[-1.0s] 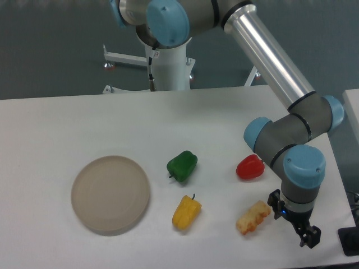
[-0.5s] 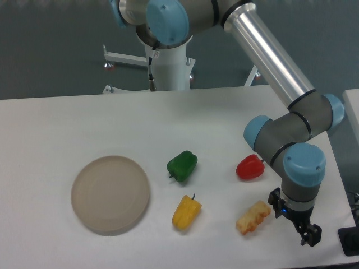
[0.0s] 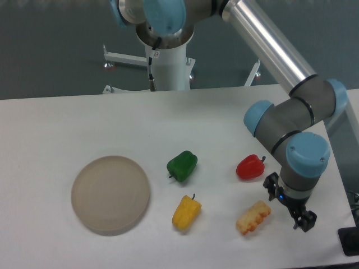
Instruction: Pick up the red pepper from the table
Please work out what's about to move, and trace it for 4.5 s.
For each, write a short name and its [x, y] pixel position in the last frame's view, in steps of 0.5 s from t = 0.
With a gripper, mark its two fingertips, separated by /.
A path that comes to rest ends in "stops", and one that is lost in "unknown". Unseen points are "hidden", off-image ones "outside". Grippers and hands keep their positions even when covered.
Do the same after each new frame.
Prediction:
red pepper: [250, 168] [250, 168] [250, 168] [250, 168] [250, 168] [250, 168] [250, 168] [252, 168] [261, 169] [275, 169]
gripper: [296, 226]/[273, 200] [289, 190]/[270, 164] [283, 175]/[266, 149] [273, 174]/[257, 149] [267, 174]/[252, 149] [264, 177]/[248, 153] [263, 177]/[248, 154] [261, 174]/[251, 159] [272, 175]/[262, 161] [286, 176]/[275, 162]

